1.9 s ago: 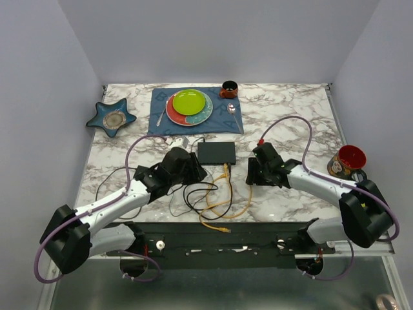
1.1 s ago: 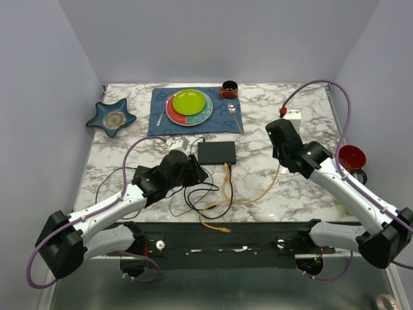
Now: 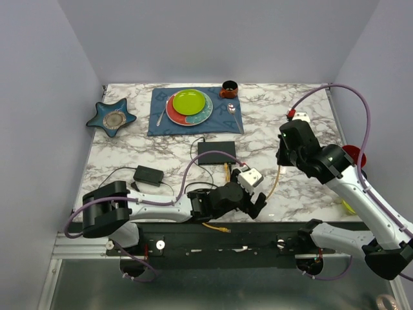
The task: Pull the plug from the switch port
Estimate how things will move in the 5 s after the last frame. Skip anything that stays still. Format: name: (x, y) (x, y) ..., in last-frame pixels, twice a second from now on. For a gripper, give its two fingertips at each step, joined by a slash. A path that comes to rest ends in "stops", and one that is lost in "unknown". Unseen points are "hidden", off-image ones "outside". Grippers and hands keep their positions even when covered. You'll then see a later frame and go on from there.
yellow ethernet cable: (259, 191) (253, 165) (249, 153) (246, 148) (254, 151) (280, 157) (294, 150) (297, 144) stops
robot's left gripper: (250, 186)/(266, 202) (260, 192)/(260, 192) (251, 146)/(251, 146) (260, 147)/(260, 147) (254, 154)/(260, 153) (184, 151)/(202, 144) (173, 172)/(192, 166) (193, 159)/(199, 157) (215, 147)/(218, 146) (217, 152)/(219, 151) (219, 150)/(219, 150)
robot's right gripper: (281, 155)/(281, 155) (271, 153)/(289, 155) (255, 167)/(272, 165) (246, 168)/(259, 163) (248, 165)/(248, 165) (274, 144)/(274, 144) (273, 137)/(290, 144) (246, 154)/(246, 154) (236, 165)/(242, 168) (230, 164)/(236, 168) (228, 164)/(234, 168)

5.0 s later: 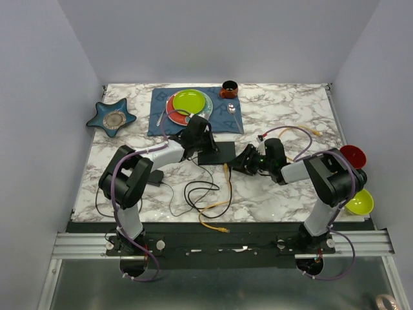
black ethernet cable: (208, 194) (208, 194) (208, 194) (208, 194) (208, 194) (208, 194) (209, 195) (214, 201) (230, 196) (237, 199) (237, 201)
robot's left gripper: (219, 150)/(219, 150) (218, 153)/(218, 153) (217, 156)/(217, 156) (217, 156)/(217, 156) (217, 155)/(217, 155) (219, 160)/(219, 160) (221, 167)/(221, 167) (225, 164)/(225, 164) (214, 144)/(216, 143) (211, 163)/(217, 163) (209, 176)/(215, 175)
robot's right gripper: (228, 164)/(233, 168) (228, 164)/(231, 167) (229, 164)/(231, 167) (229, 163)/(231, 166) (229, 164)/(230, 165) (230, 165)/(230, 165) (230, 166)/(230, 166) (237, 177)/(237, 177) (260, 158)/(260, 158) (260, 173)/(272, 177) (244, 196)/(257, 194)

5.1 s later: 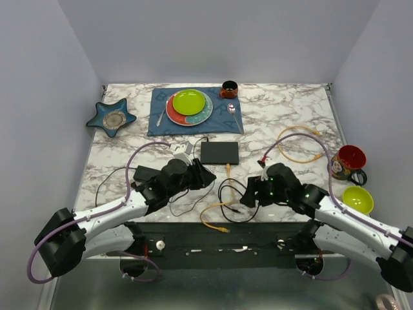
black ethernet cable: (237, 201) (248, 181) (248, 186) (246, 184) (229, 170) (228, 144) (265, 121) (296, 135) (284, 142) stops
robot's left gripper: (209, 176)/(215, 176) (208, 179)/(214, 178) (209, 177)/(214, 177) (208, 187)/(214, 187) (206, 189)/(211, 189) (200, 187)/(205, 186) (196, 187)/(201, 186) (193, 192)/(198, 190) (185, 191)/(202, 186) (183, 183)/(202, 177) (179, 180)/(198, 173)
robot's right gripper: (241, 200)/(254, 197) (262, 184)/(262, 184) (266, 177)/(279, 177) (248, 182)/(263, 179) (233, 172)/(233, 172) (215, 140)/(215, 140) (263, 111)/(263, 111) (292, 128)/(303, 136) (254, 124)/(271, 129) (241, 159)/(258, 158) (243, 168)/(259, 167)

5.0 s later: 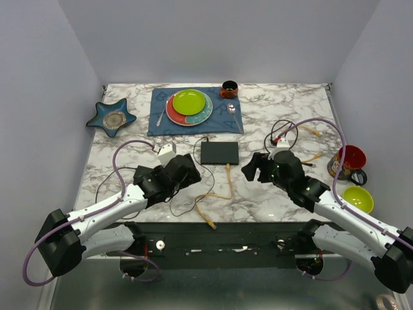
robot's left gripper: (179, 180)/(198, 173) (177, 178)/(196, 171) (190, 169)/(206, 164) (208, 162)/(216, 159) (215, 156)/(222, 153) (217, 156)/(225, 153) (217, 158)/(224, 155) (216, 158)/(223, 155) (214, 158)/(222, 155) stops
robot's right gripper: (243, 168)/(259, 167) (242, 167)/(258, 168) (231, 165)/(248, 167) (231, 168)/(240, 172) (231, 172)/(239, 177) (232, 170)/(240, 177) (234, 170)/(242, 176) (234, 168)/(243, 174) (231, 164)/(237, 169) (227, 163)/(231, 167) (227, 163)/(229, 166)

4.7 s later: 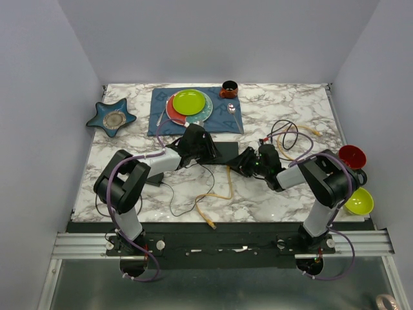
yellow ethernet cable: (215, 197) (215, 197) (215, 197) (214, 198) (213, 200) (223, 190) (255, 164) (284, 151) (293, 144) (297, 143) (297, 143)
robot's left gripper: (213, 158)/(220, 155) (212, 158)/(220, 155) (211, 160)/(219, 157) (215, 168)/(222, 164) (220, 168)/(226, 165) (220, 165)/(226, 161) (203, 161)/(209, 158) (195, 170)/(202, 166) (190, 175)/(199, 170) (185, 175)/(194, 169) (194, 138)/(203, 133)
robot's right gripper: (227, 163)/(230, 167) (227, 164)/(229, 166) (227, 165)/(228, 166) (227, 165)/(228, 166) (228, 169)/(228, 169) (236, 172)/(236, 172) (274, 133)/(275, 133) (320, 118)/(326, 123) (273, 126)/(286, 133) (246, 149)/(246, 149) (241, 164)/(241, 164)

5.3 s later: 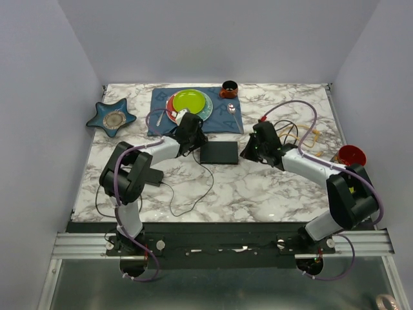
black network switch: (219, 152) (219, 152) (217, 155) (207, 167) (200, 174) (200, 174) (200, 174) (200, 175) (195, 180) stops
robot's left gripper: (198, 143)/(205, 139) (195, 164)/(202, 160) (200, 172)/(207, 168) (199, 180)/(206, 175) (187, 176)/(194, 172) (186, 166)/(193, 162) (185, 179)/(193, 175) (193, 169)/(201, 166) (202, 162)/(210, 159) (193, 169)/(200, 166) (194, 180)/(194, 180)
robot's right gripper: (242, 154)/(242, 154) (232, 136)/(232, 136) (231, 145)/(231, 145) (225, 174)/(225, 174) (209, 193)/(209, 193) (226, 169)/(226, 169) (225, 162)/(225, 162) (225, 168)/(225, 168) (221, 183)/(221, 183) (222, 179)/(231, 177) (214, 183)/(224, 177)

